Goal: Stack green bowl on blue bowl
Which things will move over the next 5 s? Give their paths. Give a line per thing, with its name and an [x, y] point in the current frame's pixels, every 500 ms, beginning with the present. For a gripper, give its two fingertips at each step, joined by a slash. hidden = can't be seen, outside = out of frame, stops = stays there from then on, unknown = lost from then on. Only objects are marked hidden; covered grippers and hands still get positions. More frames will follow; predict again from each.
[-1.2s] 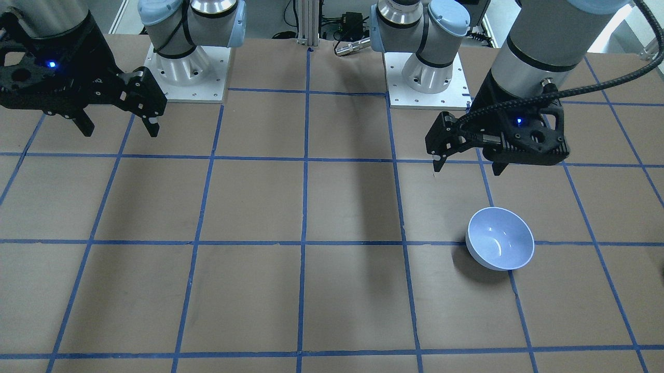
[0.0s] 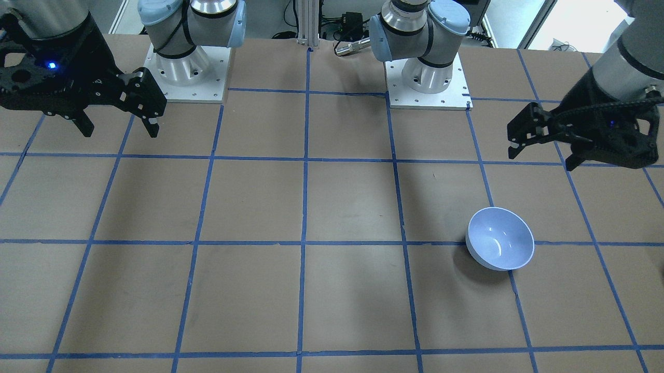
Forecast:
green bowl: hidden hidden hidden hidden hidden hidden hidden hidden hidden [553, 217] [534, 224]
robot's left gripper: [565, 167]/[513, 156] [660, 183]/[613, 160] outside outside outside outside outside outside [591, 190]/[589, 189] [516, 194]/[514, 193] [494, 212]/[492, 211]

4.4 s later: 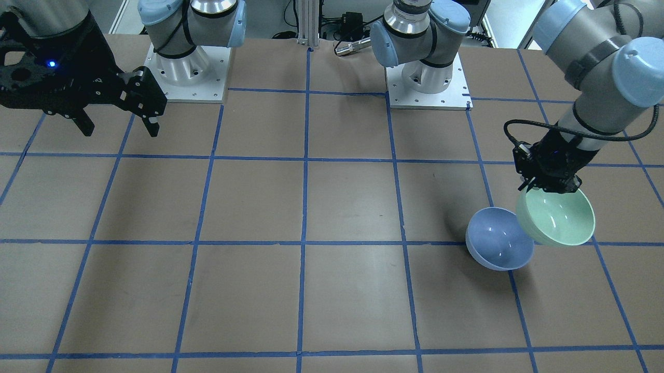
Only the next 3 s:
green bowl: [556, 216] [537, 223] [518, 230] [503, 235] stops
robot's left gripper: [525, 191]/[523, 190] [496, 211]/[494, 209] [496, 220]/[486, 213] [536, 201]/[495, 175] [538, 151]/[492, 127] [504, 140]/[455, 130] [472, 146]/[422, 142]

